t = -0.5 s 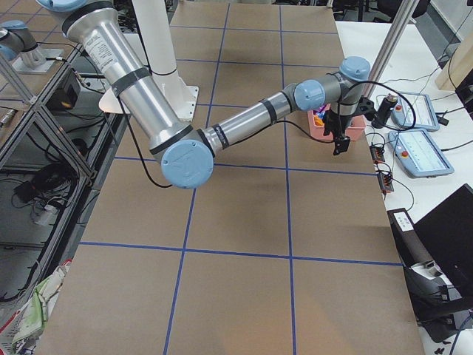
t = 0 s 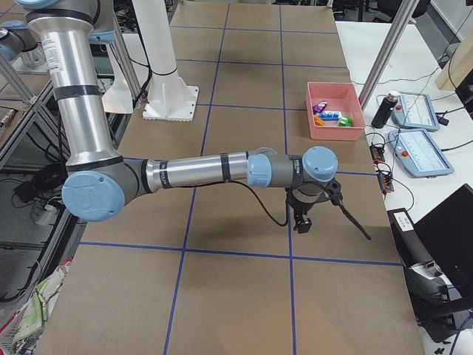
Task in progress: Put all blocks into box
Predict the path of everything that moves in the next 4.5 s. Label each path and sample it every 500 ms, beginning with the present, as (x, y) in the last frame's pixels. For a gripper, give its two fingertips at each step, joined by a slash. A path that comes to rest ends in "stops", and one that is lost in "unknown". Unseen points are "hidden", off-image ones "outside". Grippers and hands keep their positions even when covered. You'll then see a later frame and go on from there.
robot's right gripper: (290, 202)/(298, 226) (270, 231)/(276, 257) (260, 221)/(262, 247) (256, 222)/(257, 248) (253, 225)/(253, 252) (255, 225)/(255, 252) stops

